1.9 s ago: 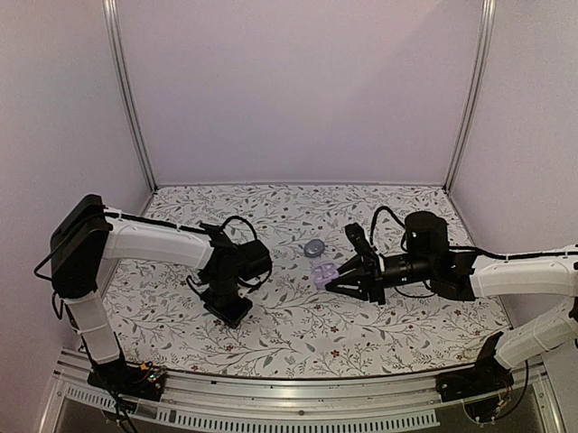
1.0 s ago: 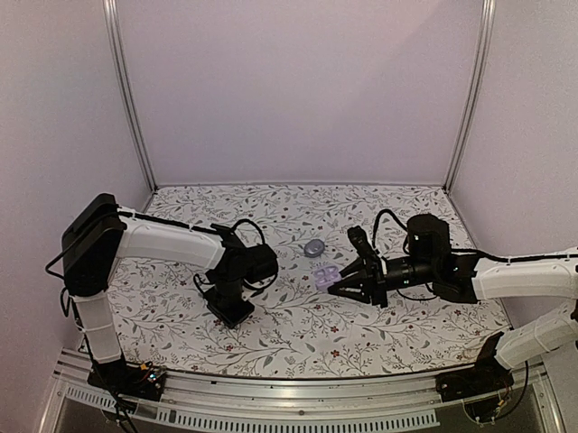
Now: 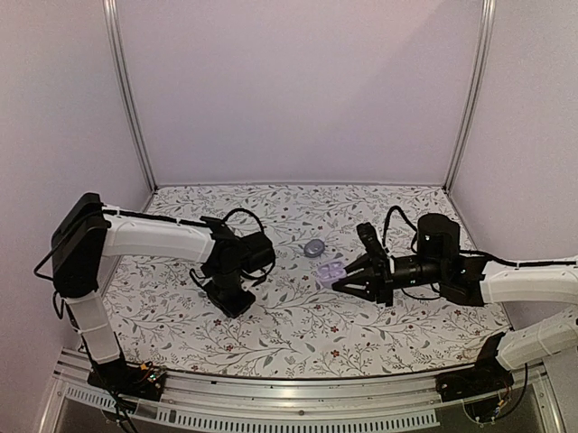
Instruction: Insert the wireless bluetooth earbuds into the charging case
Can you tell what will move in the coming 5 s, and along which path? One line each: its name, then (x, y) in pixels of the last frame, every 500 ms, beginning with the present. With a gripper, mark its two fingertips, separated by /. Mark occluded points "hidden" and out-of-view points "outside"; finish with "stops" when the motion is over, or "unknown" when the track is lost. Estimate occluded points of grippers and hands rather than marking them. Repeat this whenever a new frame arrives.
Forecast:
purple charging case: (331, 273) (348, 251) (349, 238) (340, 216) (328, 212) (326, 209) (324, 211) stops
robot's left gripper: (230, 312)/(235, 315) (248, 253)/(253, 255) (253, 208)/(257, 209) (285, 196)/(289, 198) (304, 200)/(308, 203) (310, 199)/(314, 201) (310, 202)/(315, 204) (310, 201)/(314, 203) (312, 205)/(316, 207) stops
robot's right gripper: (333, 286)/(333, 279) (346, 263)/(348, 255) (348, 248)/(352, 239) (334, 223)/(340, 216) (324, 221)/(329, 214) (320, 220)/(326, 213) (318, 220)/(324, 213) stops

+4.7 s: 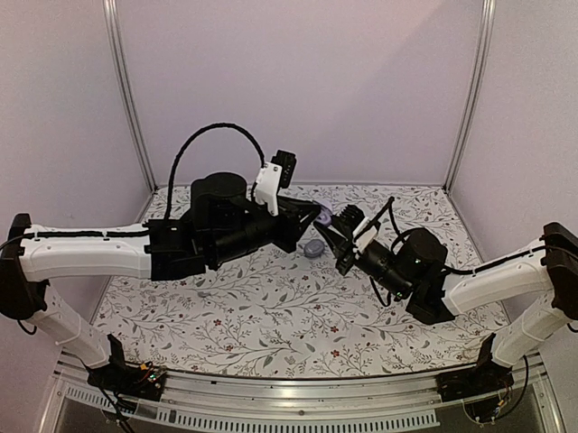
purple charging case: (322, 212) (320, 214) (319, 215) (317, 217) (317, 219) (328, 219) (338, 218) (342, 220) (345, 223) stops
small dark earbud: hidden hidden hidden (312, 217) (312, 219) (322, 219) (332, 218) (336, 220) (340, 222) stops
robot's left gripper: (314, 207)/(318, 209) (305, 207)/(319, 213) (297, 205)/(325, 219) (272, 186)/(295, 193) (286, 203)/(308, 212) (290, 209)/(312, 217) (222, 220)/(242, 219) (185, 291)/(200, 285) (188, 290)/(201, 284) (192, 290)/(202, 286) (197, 291)/(204, 289)
robot's right gripper: (315, 222)/(322, 215) (315, 222)/(321, 215) (313, 223)/(319, 217) (311, 229)/(317, 222) (310, 230)/(316, 223) (310, 232)/(315, 225) (333, 229)/(338, 223) (339, 234)/(344, 228) stops

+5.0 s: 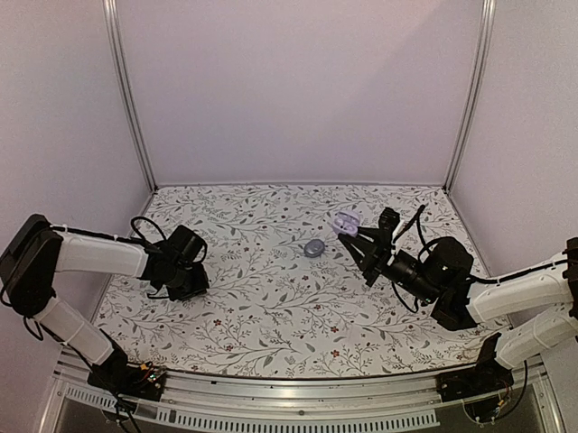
purple charging case: (346, 223) (345, 225) (344, 226) (344, 226) (344, 226) (343, 228) (342, 228) (342, 228) (342, 228) (342, 226) (335, 238)
small dark earbud: (340, 222) (339, 224) (339, 226) (339, 226) (339, 226) (338, 227) (337, 227) (337, 227) (337, 227) (337, 226) (330, 238)
robot's left gripper: (196, 292)/(204, 289) (201, 289)/(206, 287) (200, 292)/(208, 290) (203, 291)/(209, 290) (207, 292)/(212, 292) (209, 277)/(214, 277) (215, 284)/(221, 284) (212, 285)/(222, 285) (215, 288)/(222, 289) (217, 287)/(222, 287) (225, 233)/(230, 234)
robot's right gripper: (341, 233)/(346, 227) (340, 235)/(345, 229) (340, 236)/(345, 230) (340, 236)/(345, 230) (340, 236)/(345, 230) (339, 239)/(344, 233) (338, 238)/(343, 232) (338, 238)/(343, 232) (338, 238)/(343, 232) (338, 237)/(342, 231) (331, 247)/(335, 241)

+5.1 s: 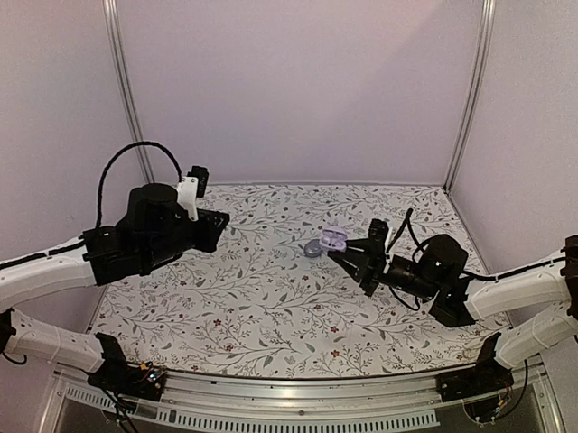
purple charging case: (333, 240) (322, 232) (307, 220) (301, 227) (300, 225) (301, 225) (302, 224) (304, 222) (303, 220) (303, 220) (301, 236)
small dark earbud: (329, 241) (319, 233) (305, 222) (299, 228) hidden hidden hidden hidden hidden hidden (297, 248)
robot's left gripper: (223, 217)/(228, 218) (257, 202)/(262, 205) (285, 199)/(291, 203) (297, 207)/(303, 211) (299, 210)/(305, 214) (300, 210)/(306, 215) (302, 213)/(308, 217) (303, 215)/(313, 224) (302, 203)/(325, 225) (268, 170)/(302, 203) (270, 198)/(289, 242)
robot's right gripper: (330, 251)/(333, 243) (319, 243)/(322, 235) (304, 230)/(308, 225) (297, 238)/(301, 233) (296, 237)/(300, 232) (297, 235)/(301, 230) (299, 233)/(303, 229) (300, 232)/(304, 227) (300, 230)/(304, 226) (300, 229)/(303, 225) (300, 252)/(300, 245)

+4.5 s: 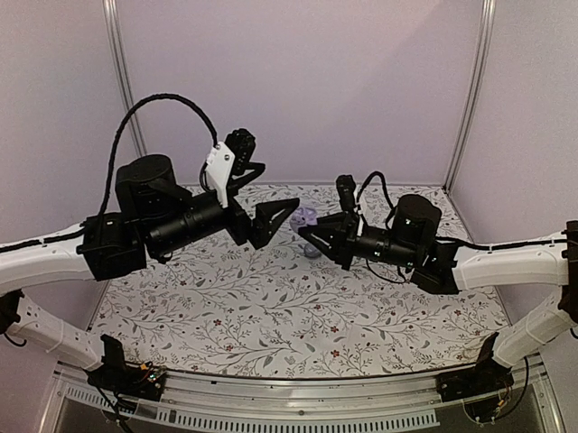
purple charging case: (303, 220) (301, 237) (299, 247) (297, 251) (296, 253) (292, 253) hidden (289, 256) (292, 252) stops
robot's left gripper: (265, 169)/(299, 203) (271, 200)/(290, 244) (284, 219)/(298, 263) (289, 223)/(300, 266) (290, 223)/(301, 263) (291, 224)/(302, 262) (293, 222)/(303, 258) (288, 218)/(298, 254) (280, 226)/(287, 263) (286, 237)/(287, 273) (292, 241)/(293, 277)
robot's right gripper: (301, 230)/(304, 225) (300, 253)/(300, 247) (299, 263)/(298, 256) (299, 267)/(297, 260) (297, 269)/(295, 262) (290, 272)/(289, 265) (287, 275)/(286, 268) (287, 273)/(285, 266) (293, 266)/(292, 259) (295, 263)/(294, 256) (297, 261)/(296, 254)

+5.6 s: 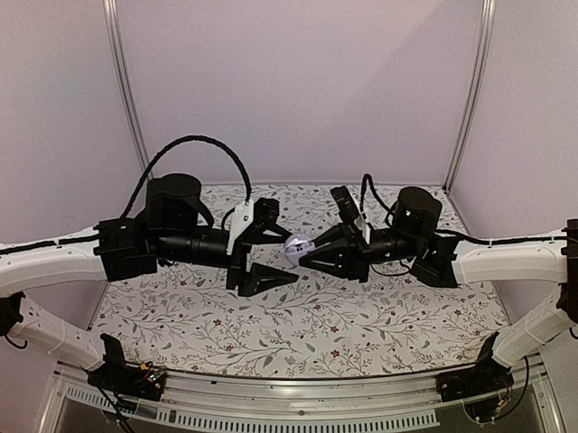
purple charging case: (299, 249) (301, 252) hidden hidden hidden hidden (300, 260) (287, 246) hidden (296, 252) (293, 253)
robot's left gripper: (295, 241)/(297, 280) (297, 244)/(305, 283) (295, 242)/(303, 280) (297, 247)/(302, 274) (297, 247)/(302, 273) (298, 246)/(304, 272) (295, 247)/(302, 271) (279, 246)/(290, 260) (278, 247)/(289, 256) (285, 246)/(296, 253) (271, 231)/(295, 246)
robot's right gripper: (300, 258)/(299, 252) (302, 260)/(300, 256) (299, 260)/(298, 257) (299, 264)/(297, 261) (298, 264)/(297, 261) (298, 261)/(296, 257) (313, 243)/(313, 237) (347, 224)/(350, 221) (358, 229)/(361, 223) (360, 232)/(364, 225) (376, 223)/(385, 216)

